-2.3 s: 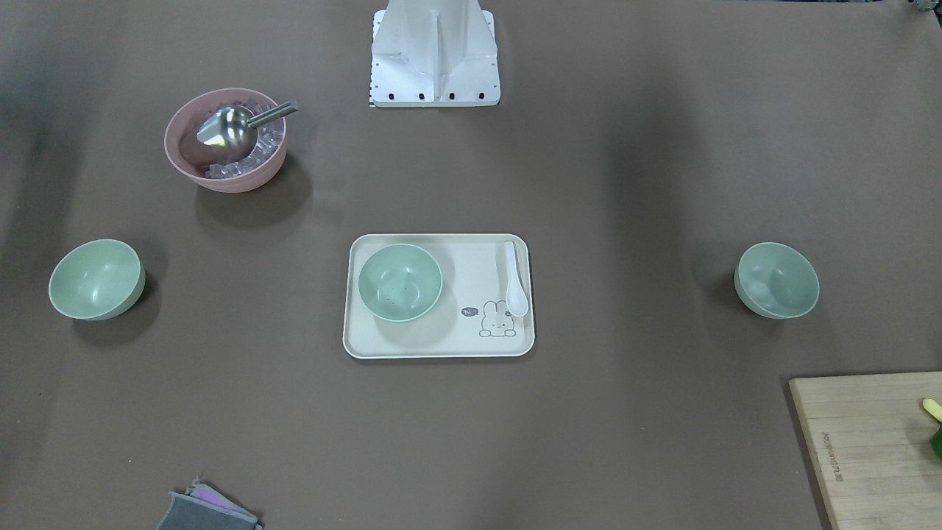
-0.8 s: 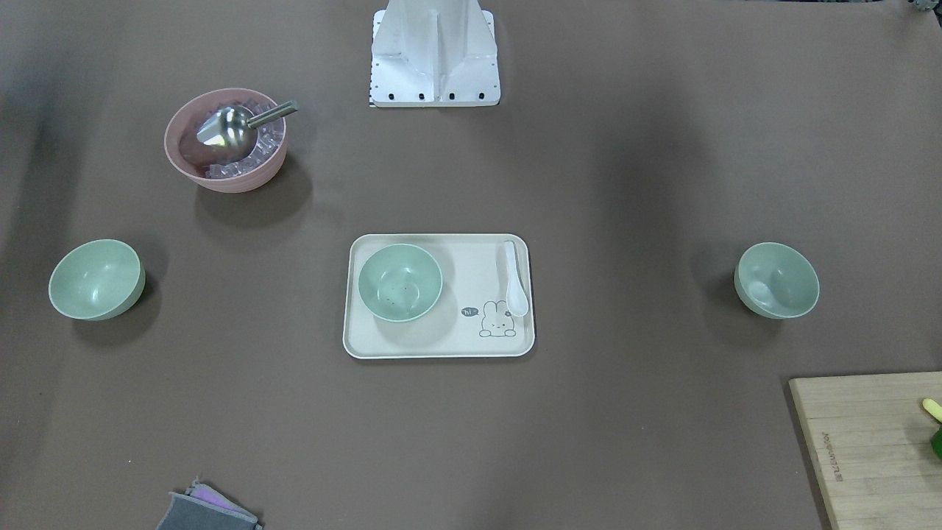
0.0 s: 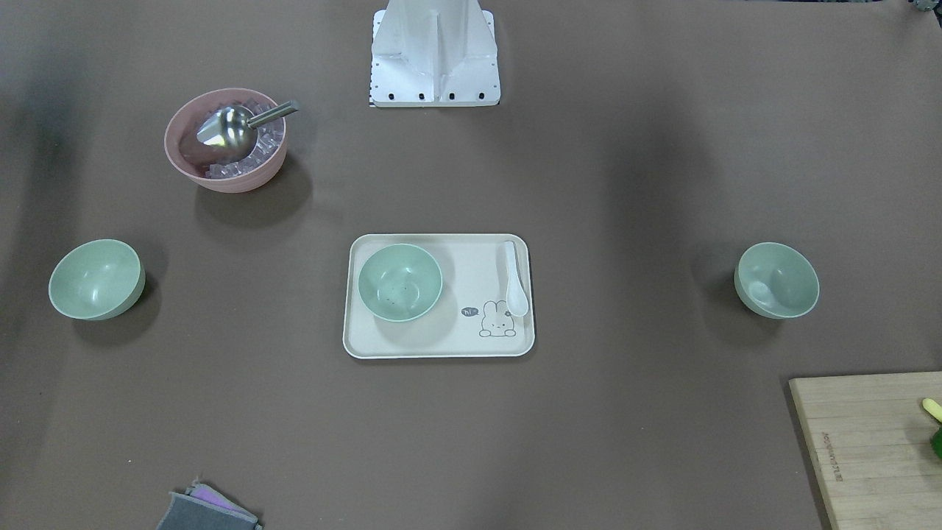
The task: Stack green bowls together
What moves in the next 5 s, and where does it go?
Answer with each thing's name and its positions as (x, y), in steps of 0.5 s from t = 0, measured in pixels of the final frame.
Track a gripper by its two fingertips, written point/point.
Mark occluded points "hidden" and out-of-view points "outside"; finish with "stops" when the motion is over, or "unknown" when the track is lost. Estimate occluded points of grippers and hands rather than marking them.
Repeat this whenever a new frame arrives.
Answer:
green bowl: (777, 281) (777, 281) (777, 281) (777, 281) (777, 281) (777, 281) (777, 281) (771, 279) (758, 274) (746, 269) (670, 267)
robot's left gripper: outside outside/(937, 194) (916, 241)/(865, 237) (880, 273)/(830, 267) (861, 280)/(810, 274) (849, 285)/(802, 280) (844, 287)/(798, 281) (833, 290)/(796, 284) (809, 287)/(806, 287) (785, 275)/(784, 275) (731, 269)/(730, 269)

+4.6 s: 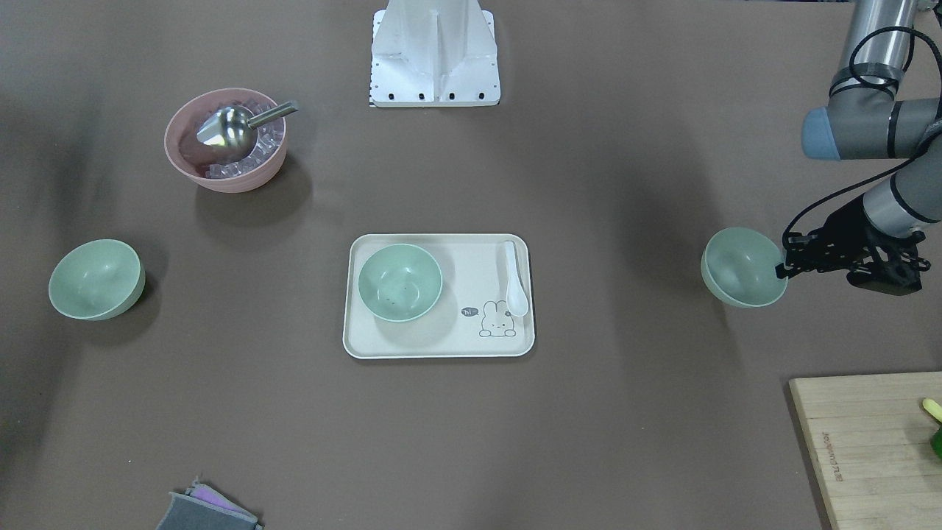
green bowl: (743, 268) (652, 267) (559, 265) (464, 261) (405, 264) (392, 272) (395, 277) stops
robot's left gripper: (781, 275)/(779, 274) (711, 268)/(709, 268) (592, 261)/(590, 261) (500, 248)/(498, 248) (445, 255)/(443, 256) (436, 263)/(434, 263) (441, 269)/(439, 270) stops

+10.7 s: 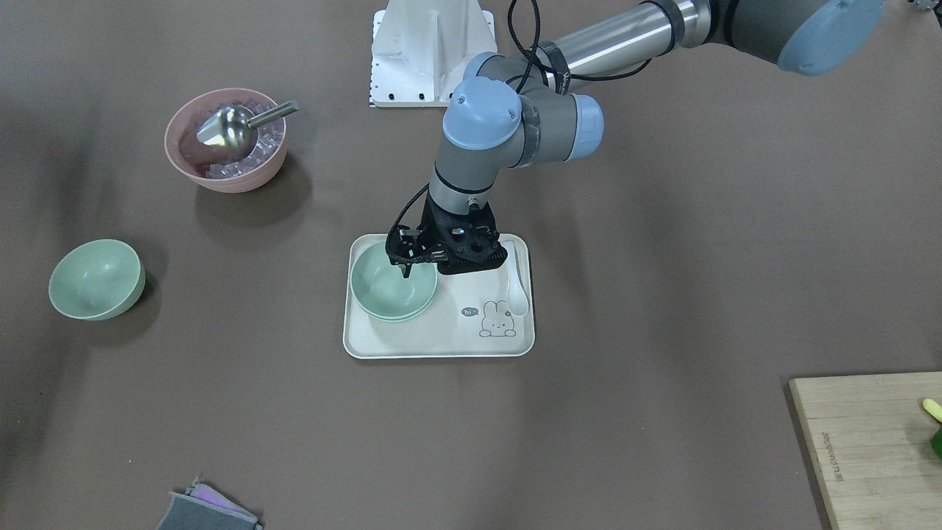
green bowl: (97, 280) (97, 280) (97, 280) (97, 280) (97, 280) (97, 280) (97, 280) (102, 280) (106, 281) (119, 285) (150, 296)
robot's left gripper: (462, 267)/(410, 273) (529, 232)/(478, 231) (663, 235)/(611, 226) (821, 230)/(766, 213) (844, 226)/(789, 208) (844, 226)/(789, 208) (844, 225)/(789, 208) (844, 225)/(789, 208) (847, 225)/(792, 208) (904, 227)/(845, 210) outside
robot's right gripper: outside outside (18, 251)/outside (57, 269)/outside (72, 271)/(14, 271) (71, 273)/(20, 273) (73, 277)/(32, 276) (76, 282)/(42, 281) (64, 282)/(61, 282) (77, 285)/(74, 285) (101, 296)/(98, 296)

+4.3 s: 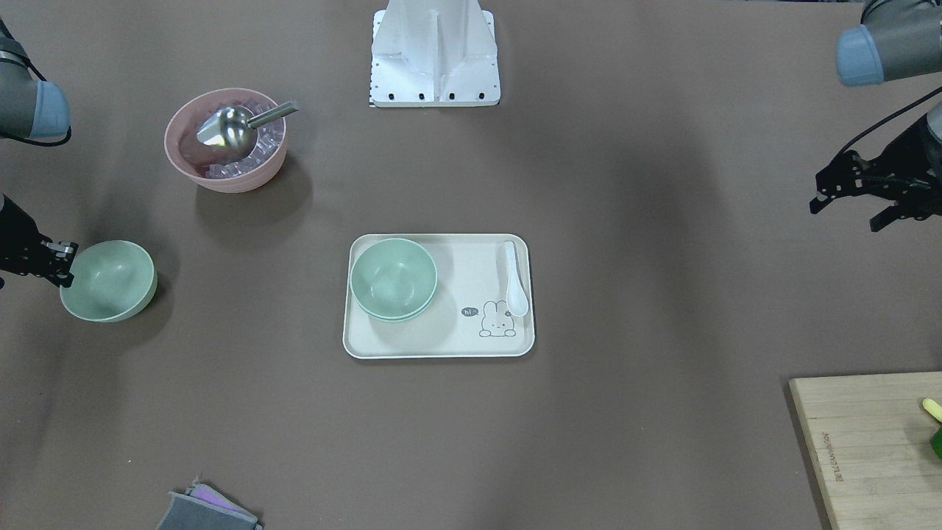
green bowl: (109, 281) (139, 292) (173, 301) (240, 297) (307, 293) (367, 289) (385, 279) (398, 272) stops
robot's left gripper: (872, 227)/(815, 210) outside/(928, 196) outside outside stops
robot's right gripper: (70, 283)/(68, 283) (90, 291)/(87, 291) (132, 303)/(129, 303) (196, 305)/(194, 305) (275, 291)/(273, 291) (334, 275)/(332, 274) (360, 263)/(357, 262) stops

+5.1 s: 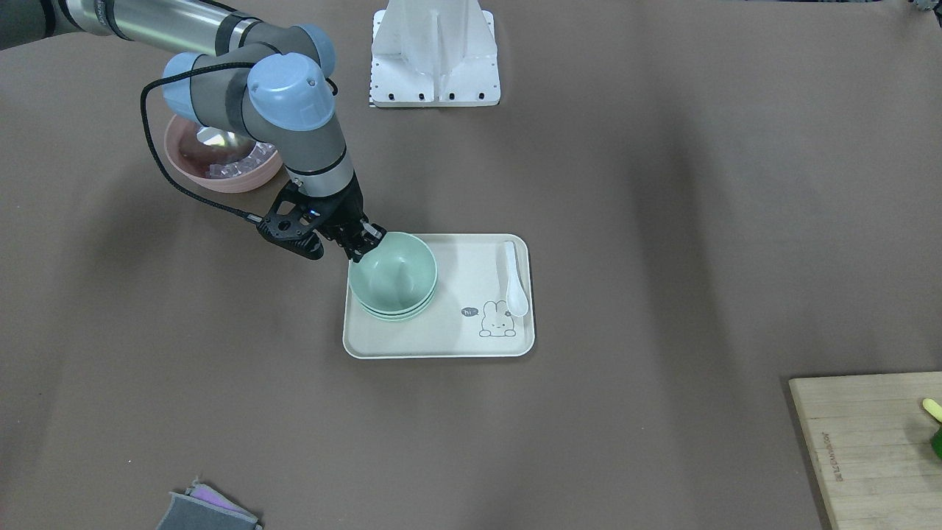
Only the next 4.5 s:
robot's right gripper: (359, 260)/(357, 259) (360, 260)/(357, 259) (359, 260)/(357, 259) (360, 260)/(358, 259) (360, 263)/(355, 262) (376, 266)/(332, 255) (339, 275)/(285, 264) (181, 285)/(119, 282) outside outside

